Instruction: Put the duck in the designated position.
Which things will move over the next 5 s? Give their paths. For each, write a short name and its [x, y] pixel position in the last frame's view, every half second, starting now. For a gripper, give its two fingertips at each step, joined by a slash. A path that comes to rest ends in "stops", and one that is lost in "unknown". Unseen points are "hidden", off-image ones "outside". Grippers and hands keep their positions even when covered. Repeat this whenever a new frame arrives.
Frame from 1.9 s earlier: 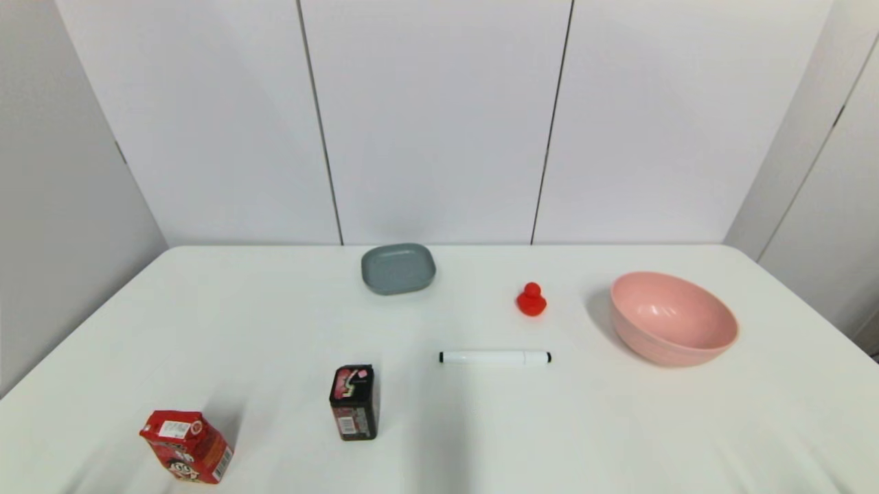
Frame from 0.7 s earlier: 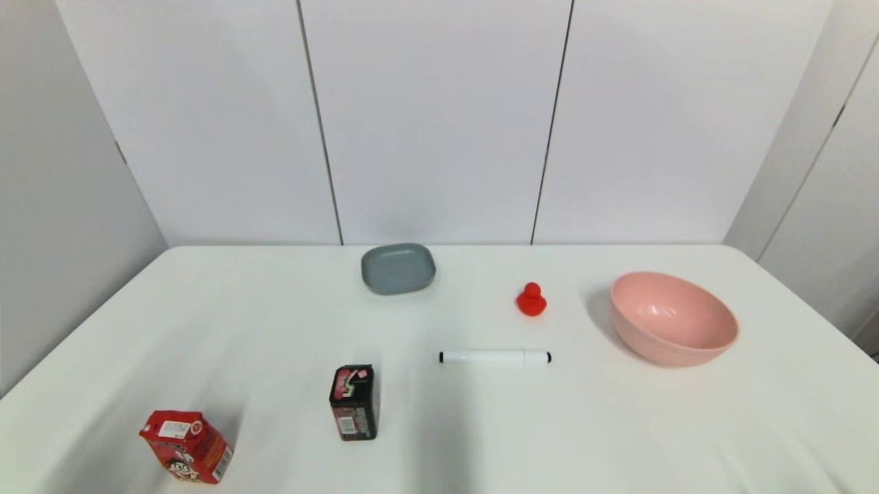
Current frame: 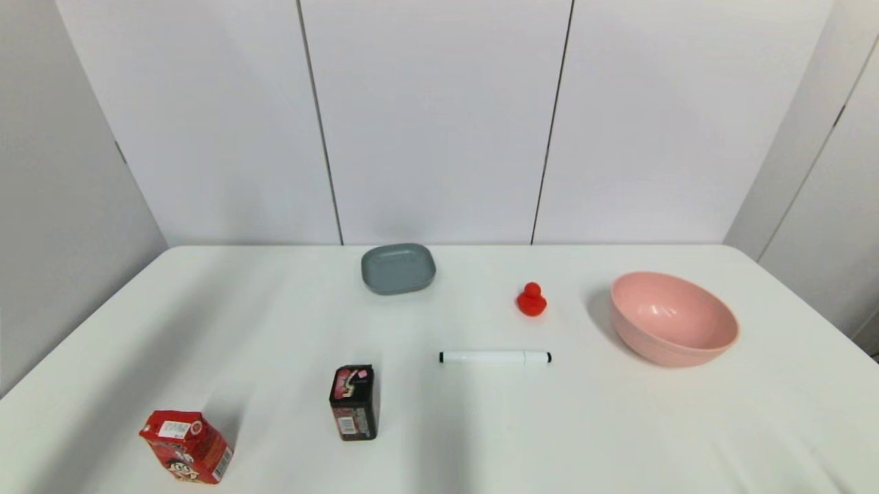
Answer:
red toy duck: [532, 299] [532, 299] [532, 299] [532, 299] [532, 299] [532, 299] [532, 299] [532, 299] [533, 299] [536, 300] [537, 254]
robot's left gripper: outside [176, 22]/[227, 40] [485, 113]/[563, 167] [552, 172]/[614, 214] [536, 244]/[585, 280] [519, 270]/[565, 306] [517, 274]/[563, 310] [519, 278]/[565, 314] [525, 288]/[562, 317] [534, 294]/[553, 310] [537, 258]/[558, 273]

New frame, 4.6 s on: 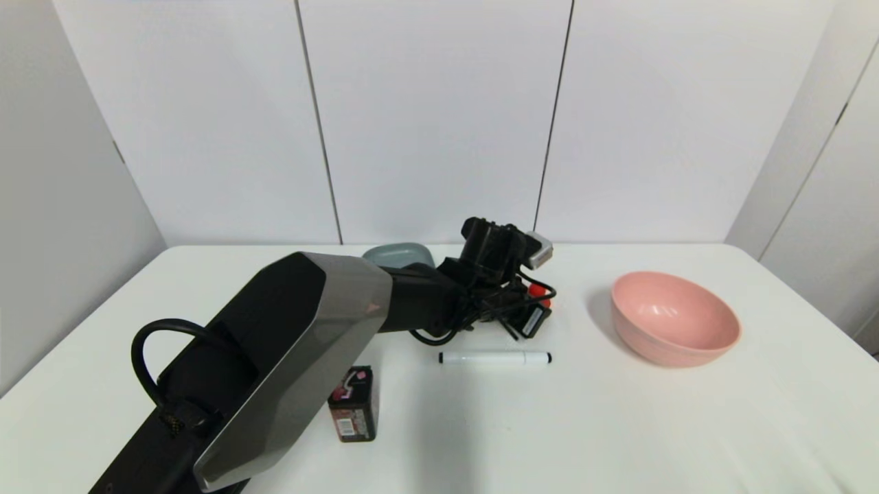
red toy duck: [537, 301] [537, 243] [395, 128] [305, 79] [328, 138] [395, 202] [445, 212] [463, 241] [464, 258] [466, 259] [468, 264]
robot's left gripper: [534, 292]/[553, 308] [532, 240]/[554, 253] [424, 123]/[453, 132] [253, 63]/[287, 74] [325, 137]/[346, 146] [391, 206]/[407, 213] [444, 199]/[460, 205] [467, 240]/[481, 247] [465, 255]/[480, 263] stops

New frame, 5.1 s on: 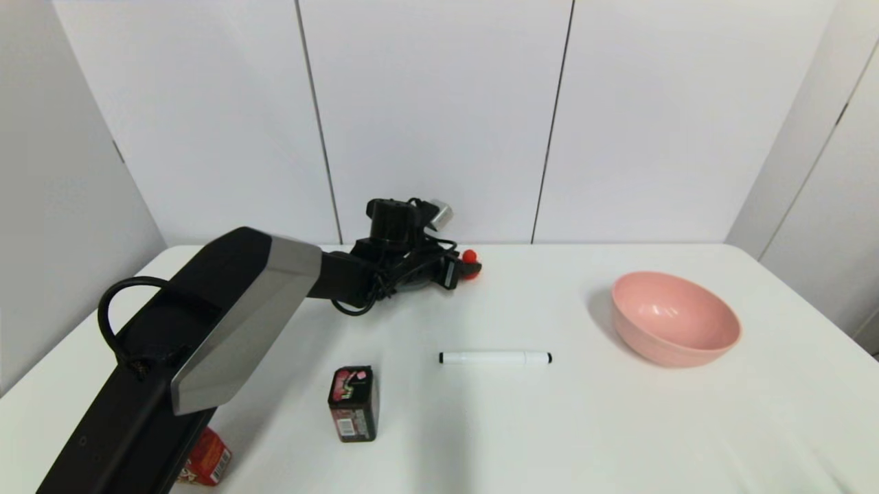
robot's left gripper: [463, 251]/[485, 262] [458, 237]/[490, 253] [434, 137]/[481, 152] [295, 8]/[361, 16] [10, 24]/[113, 46] outside/[15, 300] outside outside stops

